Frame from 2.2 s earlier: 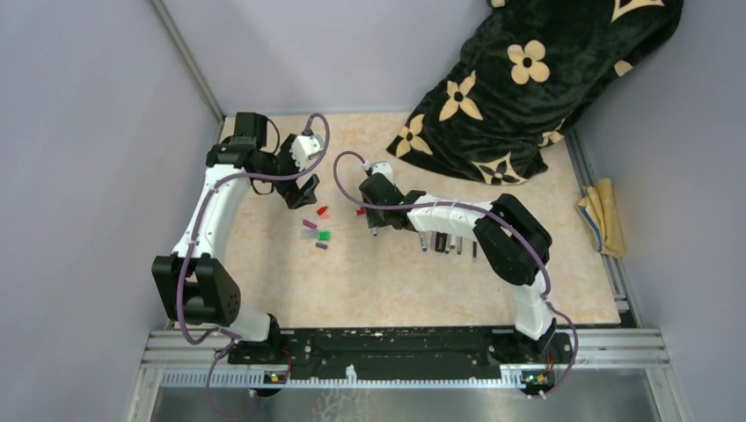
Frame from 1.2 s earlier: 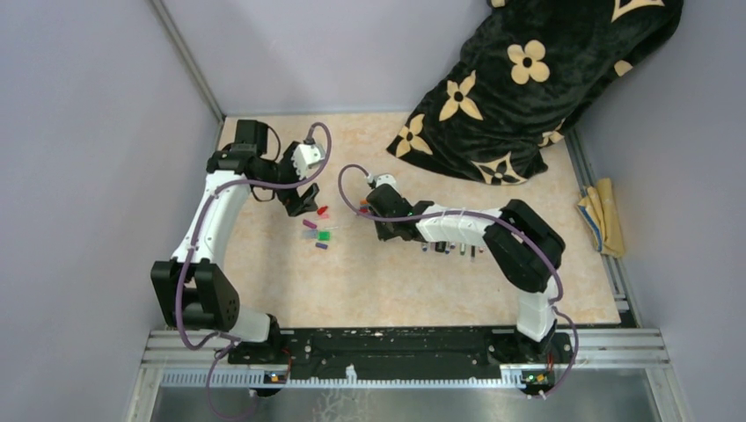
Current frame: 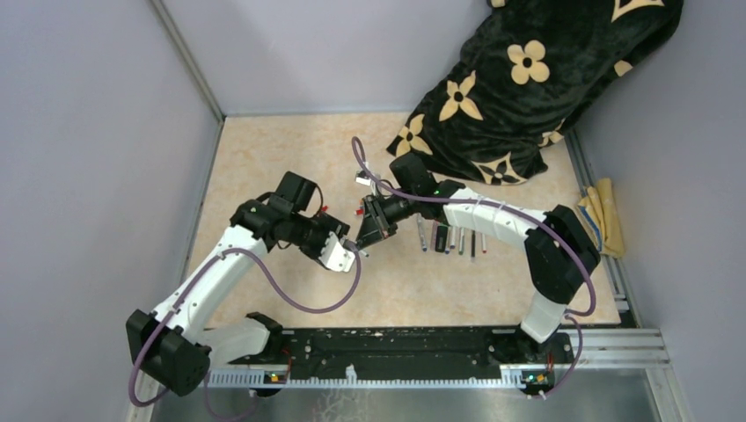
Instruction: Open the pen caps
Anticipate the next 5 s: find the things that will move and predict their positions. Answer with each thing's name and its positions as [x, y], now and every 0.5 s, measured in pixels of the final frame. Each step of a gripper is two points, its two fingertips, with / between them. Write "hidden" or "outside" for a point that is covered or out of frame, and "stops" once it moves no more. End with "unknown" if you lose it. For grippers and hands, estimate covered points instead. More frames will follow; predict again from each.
white marker with dark blue tip: [358, 246] [359, 245] [362, 244] [371, 247] [398, 256] [410, 239] [412, 237] [420, 238] stops
robot's left gripper: [345, 232]/[336, 251] [341, 234]/[340, 236] [340, 233]/[339, 235] [339, 224]/[338, 226] [325, 221]/[325, 224] [328, 226]/[329, 236] [328, 215]/[330, 239] [316, 199]/[324, 226] [297, 182]/[313, 206] stops
robot's right gripper: [354, 248]/[355, 248] [348, 251]/[351, 250] [342, 247]/[343, 247] [362, 251]/[363, 251] [390, 254]/[391, 253] [408, 235]/[409, 235] [409, 228]/[416, 228] [411, 223]/[419, 222] [375, 202]/[384, 195] stops

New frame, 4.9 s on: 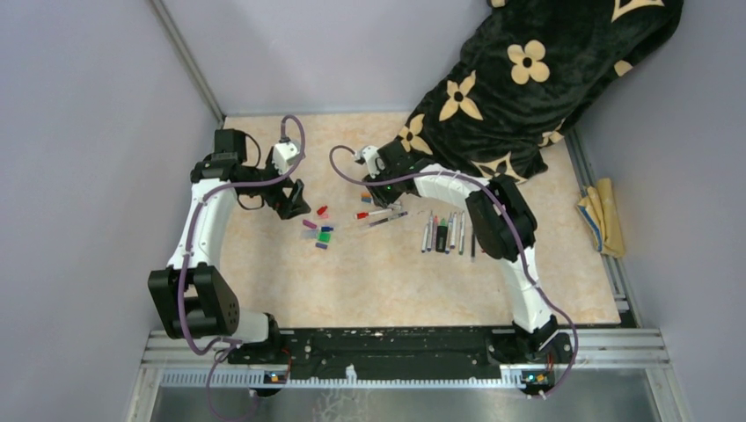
white marker with orange tip: [385, 196] [385, 196] [384, 196] [384, 195] [388, 196] [380, 193] [368, 222] [359, 240] stops
orange pen cap: [366, 195] [367, 192] [367, 189] [368, 187] [374, 186] [366, 180] [350, 210] [339, 231] hidden hidden hidden
robot's left gripper: [295, 186]/[310, 208] [295, 186]/[310, 209] [295, 187]/[310, 210] [295, 187]/[310, 210] [298, 191]/[311, 215] [304, 187]/[313, 214] [332, 202]/[329, 235] [340, 222]/[336, 239] [336, 234]/[336, 234] stops
robot's right gripper: [376, 203]/[382, 197] [379, 200]/[384, 196] [381, 195]/[382, 193] [383, 197]/[387, 194] [389, 196]/[389, 196] [381, 185]/[382, 185] [366, 234]/[366, 234] [356, 240]/[357, 240] [351, 237]/[353, 237] [346, 238]/[346, 238] [348, 244]/[351, 243]

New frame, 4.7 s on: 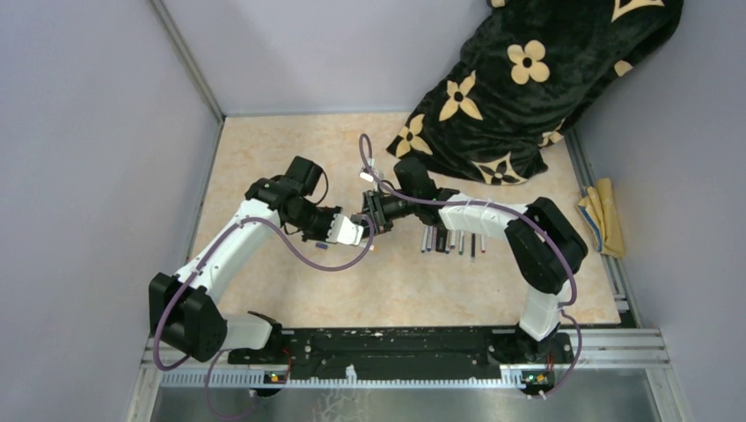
white marker with orange tip: [362, 239] [366, 236] [370, 233] [376, 234] [384, 238] [400, 236] hidden hidden [422, 232] stops
robot's left gripper: [337, 236]/[337, 236] [336, 233]/[336, 233] [334, 234]/[334, 234] [346, 226]/[346, 226] [312, 213]/[312, 213] [323, 219]/[323, 219] [329, 219]/[330, 226] [326, 210]/[331, 237] [312, 176]/[323, 201] [276, 146]/[298, 169] [277, 151]/[300, 172]
robot's right gripper: [348, 241]/[350, 241] [348, 244]/[350, 243] [344, 245]/[345, 245] [366, 239]/[367, 238] [390, 255]/[392, 255] [400, 241]/[403, 241] [421, 235]/[424, 235] [416, 234]/[421, 235] [417, 235]/[425, 235] [377, 187]/[383, 185] [378, 202]/[383, 199]

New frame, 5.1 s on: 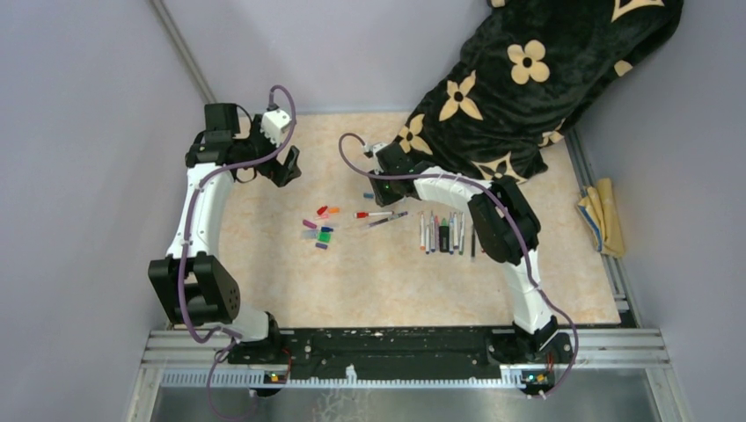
white marker with light blue tip: [387, 199] [388, 199] [387, 198] [392, 199] [379, 196] [366, 241] [366, 240] [365, 237] [377, 243] [394, 251] [410, 246]
light blue pen cap: [368, 196] [368, 196] [368, 195] [377, 187] [363, 181] hidden hidden hidden hidden hidden hidden
robot's left gripper: [279, 151]/[301, 172] [282, 154]/[303, 175] [283, 158]/[304, 179] [300, 178]/[312, 201] [329, 188]/[332, 221] [343, 202]/[336, 235] [342, 227]/[339, 236] [342, 230]/[341, 233] [348, 233]/[346, 236] [359, 225]/[358, 228] [330, 207]/[329, 210]
robot's right gripper: [378, 203]/[382, 200] [377, 197]/[387, 191] [383, 200]/[389, 196] [390, 197]/[390, 197] [378, 193]/[379, 193] [361, 239]/[362, 239] [355, 236]/[355, 236] [344, 237]/[346, 237] [357, 241]/[357, 241] [371, 234]/[371, 234] [400, 248]/[401, 248]

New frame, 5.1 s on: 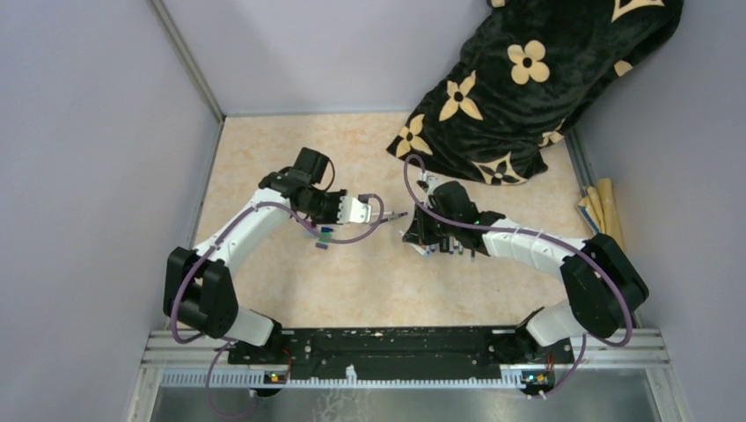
white marker with red tip: [380, 213] [380, 213] [380, 213] [380, 213] [380, 213] [380, 213] [380, 213] [380, 214] [369, 222] [366, 230] [365, 232]
robot's left gripper: [342, 218]/[341, 221] [344, 247]/[344, 250] [344, 242]/[344, 257] [332, 195]/[337, 219] [298, 180]/[312, 205] [292, 178]/[306, 202] [294, 178]/[308, 201] [299, 184]/[310, 209] [329, 189]/[332, 222] [346, 210]/[340, 236] [340, 229]/[339, 232]
robot's right gripper: [405, 238]/[406, 238] [408, 227]/[409, 227] [405, 225]/[409, 225] [408, 222]/[415, 222] [381, 192]/[390, 188] [375, 213]/[382, 206] [375, 212]/[376, 211] [379, 208]/[379, 207] [363, 217]/[363, 217] [351, 237]/[351, 237] [347, 236]/[349, 236]

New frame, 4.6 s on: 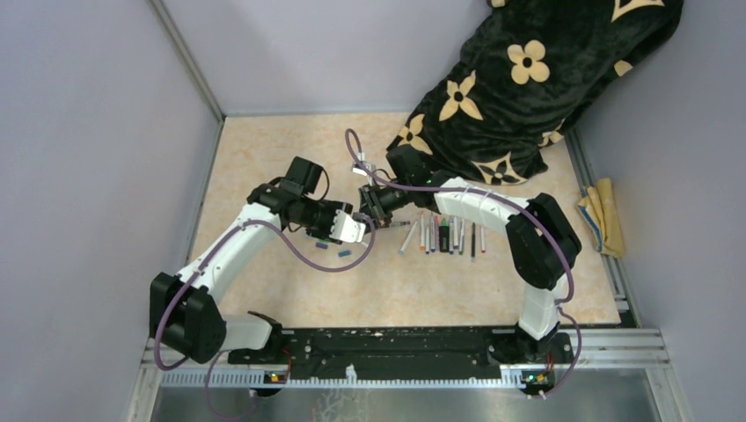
white marker with red tip: [365, 232] [365, 232] [381, 240] [405, 246] [413, 216] [411, 202] hidden hidden hidden hidden hidden
robot's left gripper: [344, 218]/[339, 234] [341, 228]/[339, 232] [345, 223]/[343, 227] [321, 206]/[320, 210] [340, 220]/[340, 224] [343, 217]/[342, 233] [334, 181]/[338, 211] [325, 177]/[331, 208] [306, 164]/[317, 194] [286, 163]/[300, 191] [289, 163]/[303, 191]
robot's right gripper: [351, 237]/[351, 237] [344, 239]/[346, 239] [354, 237]/[354, 237] [394, 251]/[395, 251] [406, 212]/[406, 212] [405, 199]/[406, 199] [401, 194]/[403, 194] [400, 195]/[406, 193] [383, 204]/[392, 198] [378, 228]/[385, 220] [381, 224]/[382, 223]

